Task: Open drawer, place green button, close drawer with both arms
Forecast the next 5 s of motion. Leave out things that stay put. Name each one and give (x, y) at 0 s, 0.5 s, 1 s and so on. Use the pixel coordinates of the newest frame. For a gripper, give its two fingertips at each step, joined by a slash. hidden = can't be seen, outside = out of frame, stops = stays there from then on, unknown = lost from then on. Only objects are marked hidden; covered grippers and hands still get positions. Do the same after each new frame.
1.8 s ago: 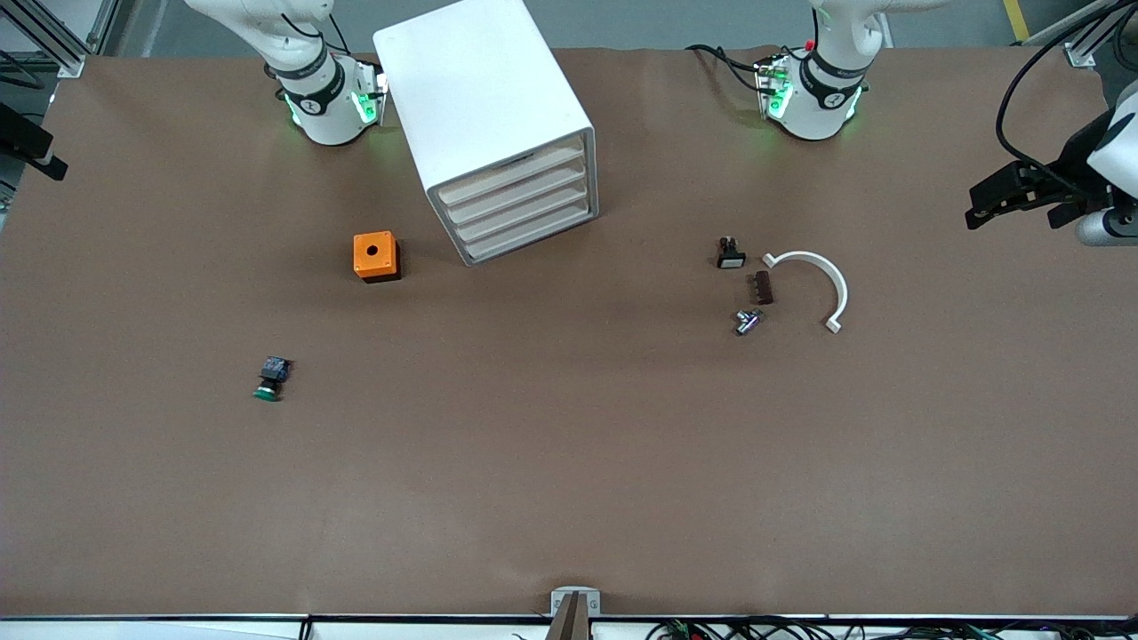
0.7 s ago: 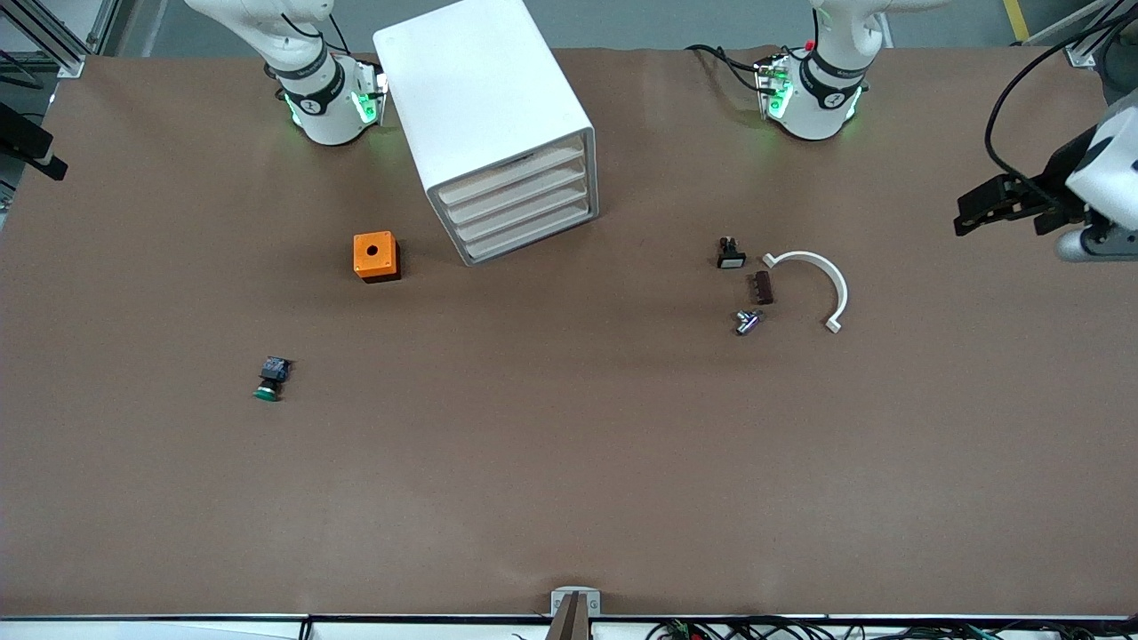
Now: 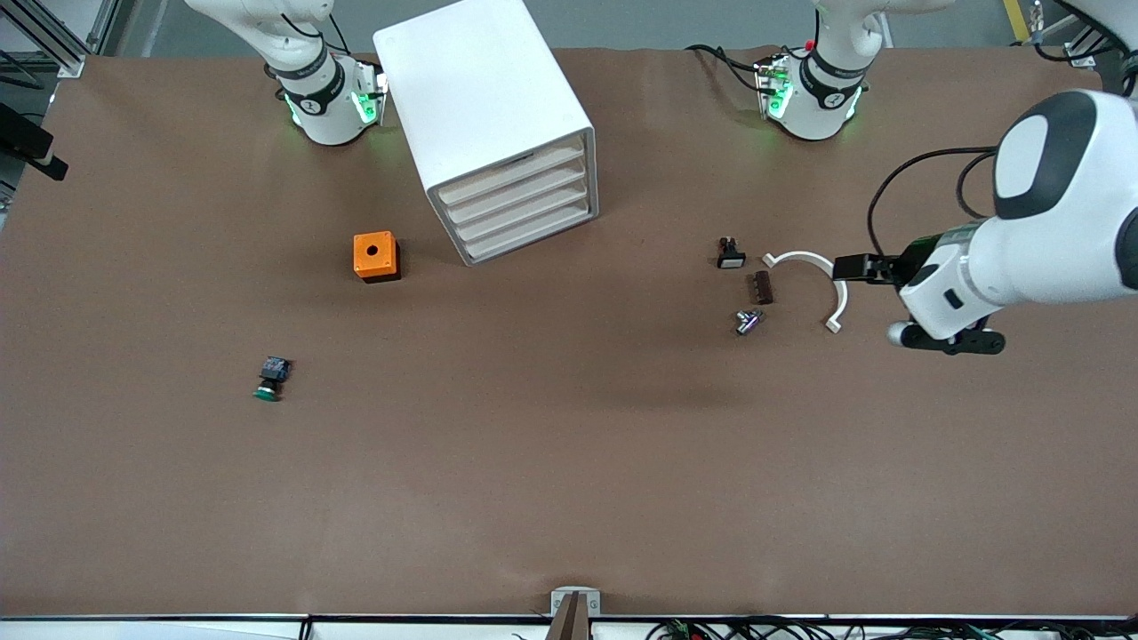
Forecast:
robot's left gripper: (838, 274)/(896, 278) (760, 288)/(814, 284) (680, 296)/(731, 279) (634, 290)/(680, 263) (592, 306)/(624, 268) (583, 306)/(598, 260) (554, 296)/(560, 250) (547, 262)/(551, 225) (549, 244)/(552, 212) (547, 217)/(549, 192) (544, 196)/(545, 183)
robot's right gripper: outside/(62, 174) outside/(62, 174) outside/(61, 174) outside/(60, 174) outside/(59, 175) outside/(59, 175) outside/(58, 176) outside/(54, 178) outside/(31, 176) (25, 246)/(90, 254) (23, 285)/(87, 295)

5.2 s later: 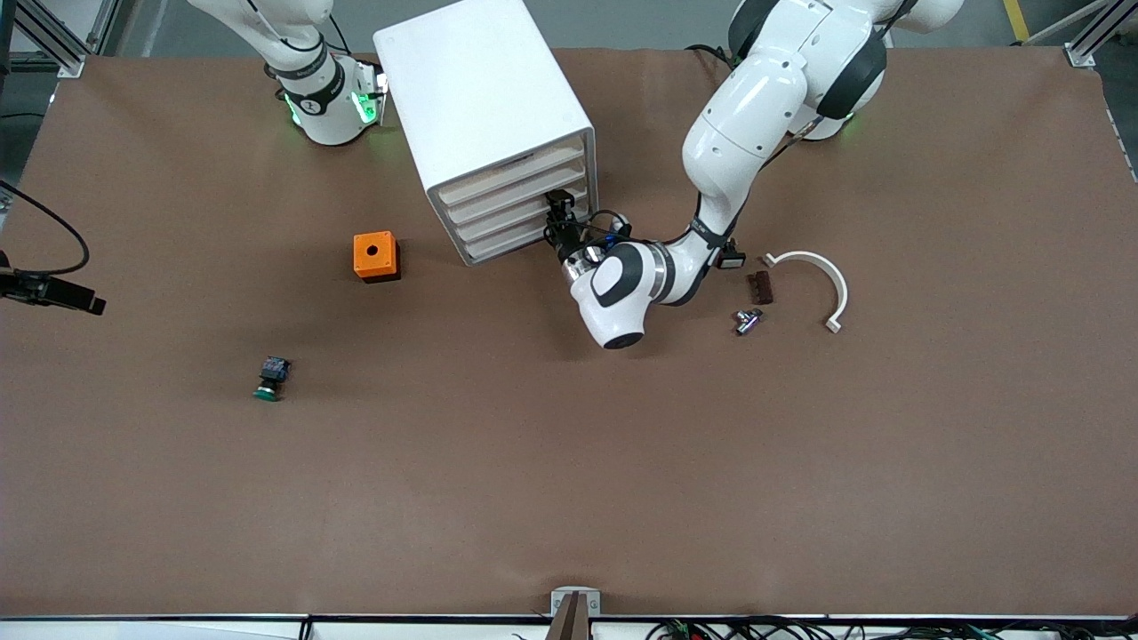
green push button: (272, 379) (272, 379) (272, 379) (272, 379) (272, 379) (272, 379) (272, 379) (272, 379) (272, 379) (259, 363) (280, 337)
white drawer: (510, 194) (511, 195) (516, 203) (531, 230) (539, 244) stops
robot's left gripper: (544, 192)/(545, 186) (545, 192)/(545, 188) (552, 217)/(553, 212) (569, 255)/(570, 249) (582, 273)/(583, 266) (585, 293)/(587, 266) (581, 317)/(591, 278) (589, 340)/(609, 294) (598, 356)/(627, 315) (625, 376)/(661, 344) (639, 388)/(682, 362)
robot's right gripper: (37, 297)/(98, 307) (80, 314)/(132, 324) (104, 318)/(153, 330) (147, 335)/(189, 355) (207, 349)/(251, 360) (237, 358)/(281, 365) (250, 356)/(291, 365) (257, 359)/(297, 367) (270, 363)/(288, 367) (258, 350)/(276, 355) (263, 303)/(282, 314)

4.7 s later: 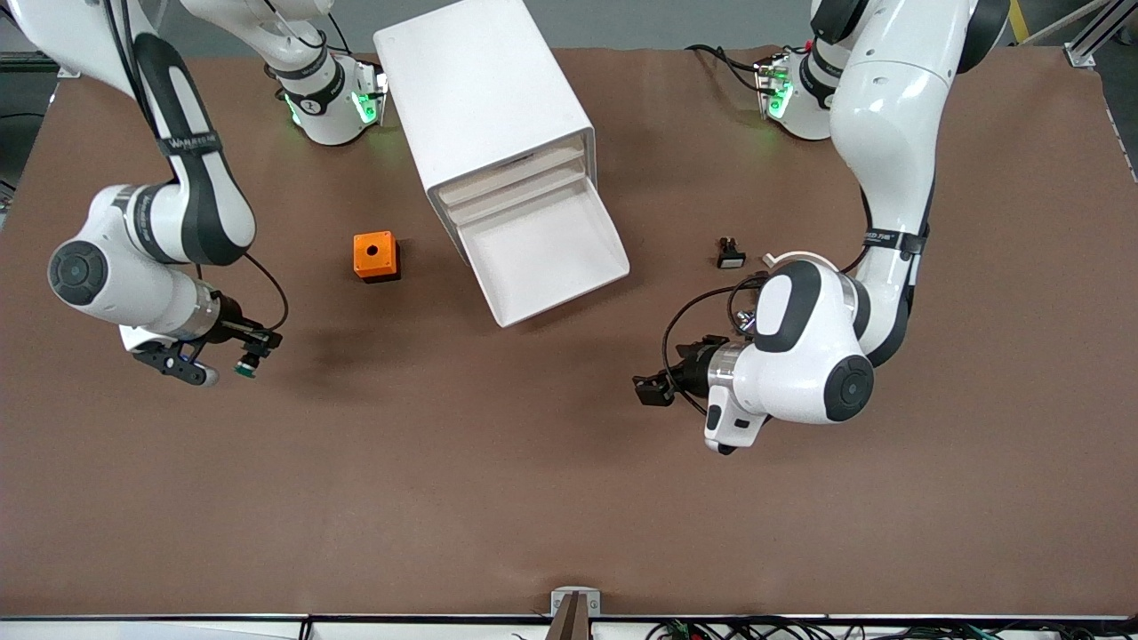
green push button: (253, 356) (302, 321) (352, 287) (406, 269) (464, 264) (522, 260) (540, 265) (552, 257) stops
robot's left gripper: (637, 382)/(676, 352) (629, 394)/(672, 366) (619, 401)/(659, 369) (621, 397)/(660, 365) (621, 393)/(659, 362) (607, 380)/(646, 351) (586, 360)/(627, 334) (584, 357)/(625, 332) (584, 357)/(625, 332) (583, 357)/(624, 331) (576, 352)/(616, 326)
robot's right gripper: (257, 334)/(275, 342) (302, 277)/(319, 291) (375, 256)/(389, 274) (444, 242)/(456, 261) (511, 248)/(522, 265) (531, 245)/(543, 261) (548, 255)/(559, 271) (559, 243)/(571, 259) (562, 240)/(573, 256) (560, 242)/(572, 258) (554, 234)/(578, 266)

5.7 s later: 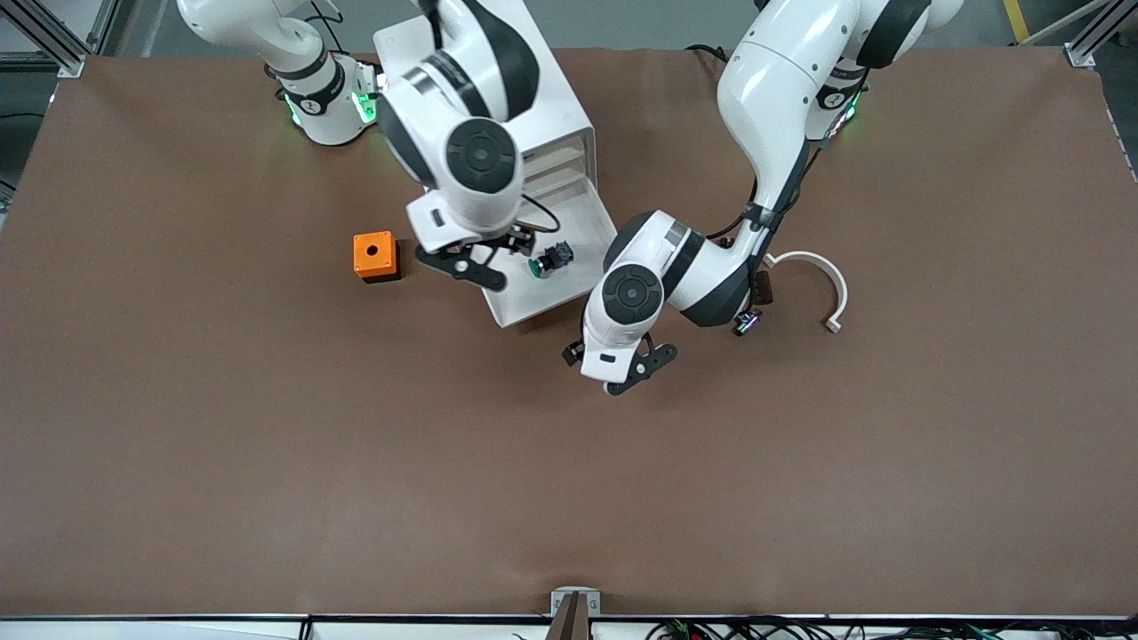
white drawer: (542, 251) (542, 251) (541, 249) (533, 234) (525, 218) (517, 204) (512, 195) stops
robot's left gripper: (580, 354)/(620, 328) (573, 342)/(613, 317) (551, 315)/(592, 294) (538, 300)/(580, 281) (526, 280)/(568, 264) (516, 259)/(557, 243) (506, 244)/(547, 227) (501, 236)/(541, 219) (502, 237)/(542, 219) (519, 274)/(559, 251) (582, 339)/(620, 311)
robot's right gripper: (463, 227)/(514, 247) (323, 224)/(387, 231) (185, 248)/(249, 248) (92, 257)/(158, 257) (81, 261)/(150, 261) (74, 270)/(145, 268) (51, 259)/(123, 258) (27, 239)/(102, 237) (2, 229)/(79, 230) outside/(62, 221) outside/(56, 195)

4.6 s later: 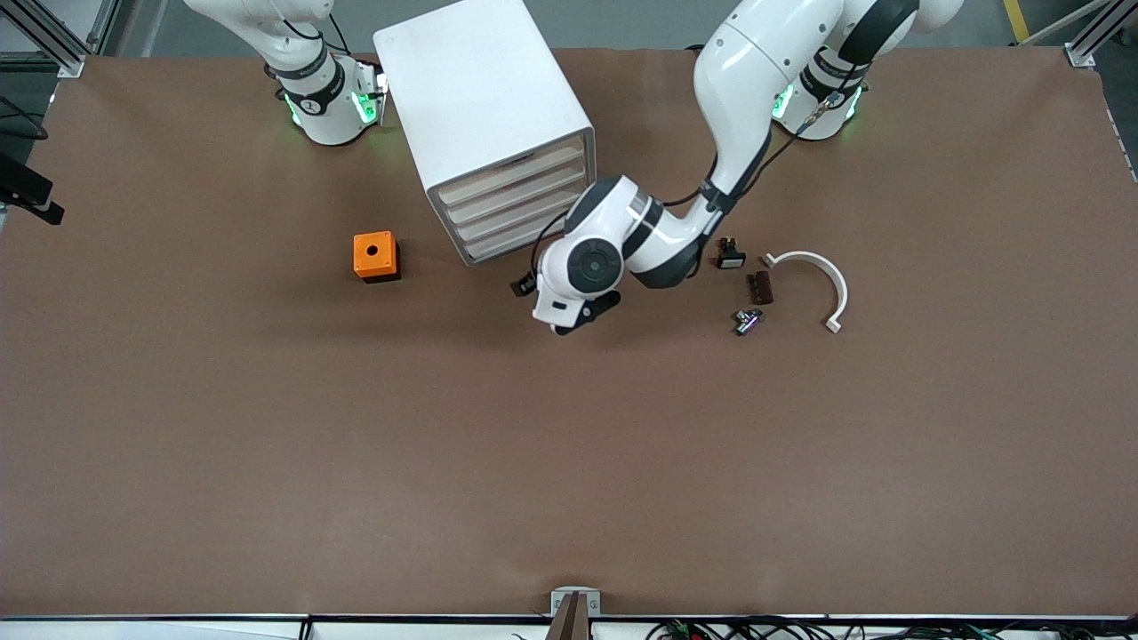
robot's left gripper: (526, 283)/(565, 260) (598, 351)/(635, 321) (680, 399)/(715, 366) (694, 409)/(732, 379) (737, 388)/(788, 373) (847, 335)/(909, 334) (905, 288)/(971, 287) (905, 284)/(970, 283) (918, 282)/(984, 281) (929, 266)/(997, 266) (952, 237)/(1021, 235)
robot's right gripper: outside/(57, 218) outside/(56, 194) outside/(32, 199) outside/(20, 201) outside/(56, 204) outside/(60, 202) outside/(53, 193) stops

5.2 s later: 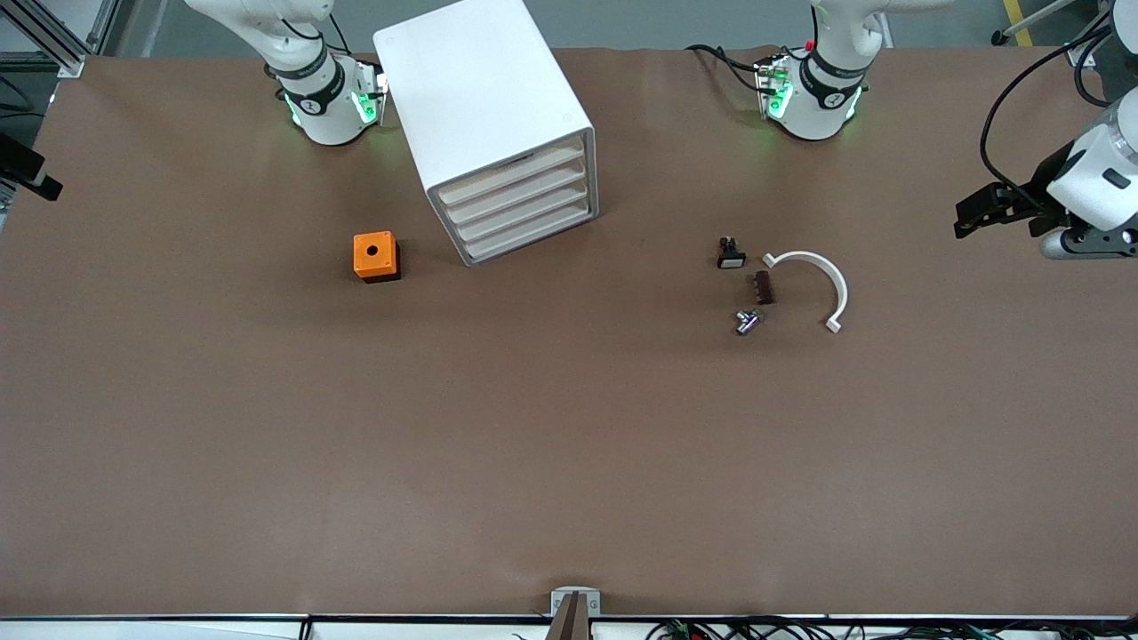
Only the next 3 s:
robot's left gripper: (959, 232)/(1028, 230) (961, 235)/(1030, 233) (964, 238)/(1035, 237) (995, 236)/(1072, 234) (1010, 241)/(1090, 238) stops

